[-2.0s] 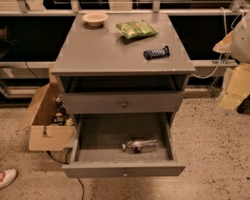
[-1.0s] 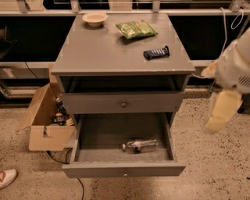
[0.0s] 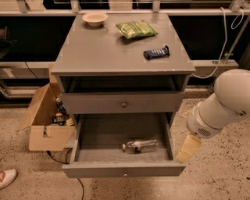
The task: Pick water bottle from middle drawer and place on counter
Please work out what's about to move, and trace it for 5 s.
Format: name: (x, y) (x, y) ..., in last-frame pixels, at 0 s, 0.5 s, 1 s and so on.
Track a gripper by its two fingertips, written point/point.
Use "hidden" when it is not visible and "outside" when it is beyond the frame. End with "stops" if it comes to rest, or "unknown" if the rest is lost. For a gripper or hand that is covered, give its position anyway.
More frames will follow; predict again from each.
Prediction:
robot gripper with yellow fingers: (178, 161)/(183, 114) (174, 161)/(178, 115) (163, 159)/(163, 116) (153, 154)/(150, 117) (146, 154)/(142, 120) (144, 156)/(140, 124) (144, 157)/(140, 125) (146, 156)/(143, 125) (147, 155)/(144, 125) (147, 155)/(144, 126) (145, 154)/(143, 131)

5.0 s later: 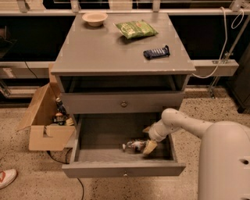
clear plastic water bottle: (140, 146) (139, 145) (139, 140) (142, 133) (142, 128) (137, 120) (125, 102) (111, 85) (112, 84) (105, 66) (98, 46)
robot gripper with yellow fingers: (145, 154)/(143, 131) (143, 151)/(142, 136) (143, 146)/(141, 133) (147, 140)/(144, 125) (148, 134)/(145, 120) (143, 127)/(139, 111) (133, 109)/(128, 90) (118, 92)/(113, 74) (118, 92)/(114, 74) (111, 74)/(108, 56) (103, 55)/(102, 38)

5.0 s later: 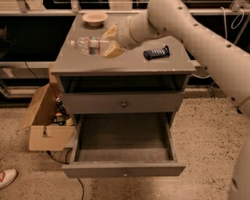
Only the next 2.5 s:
clear plastic water bottle: (98, 46) (97, 41) (100, 41) (104, 42) (107, 42) (109, 41)
robot gripper with yellow fingers: (103, 55)/(102, 38) (101, 51)/(102, 34) (103, 49)/(105, 34) (104, 50)/(108, 33) (105, 53)/(112, 28) (105, 55)/(114, 24)

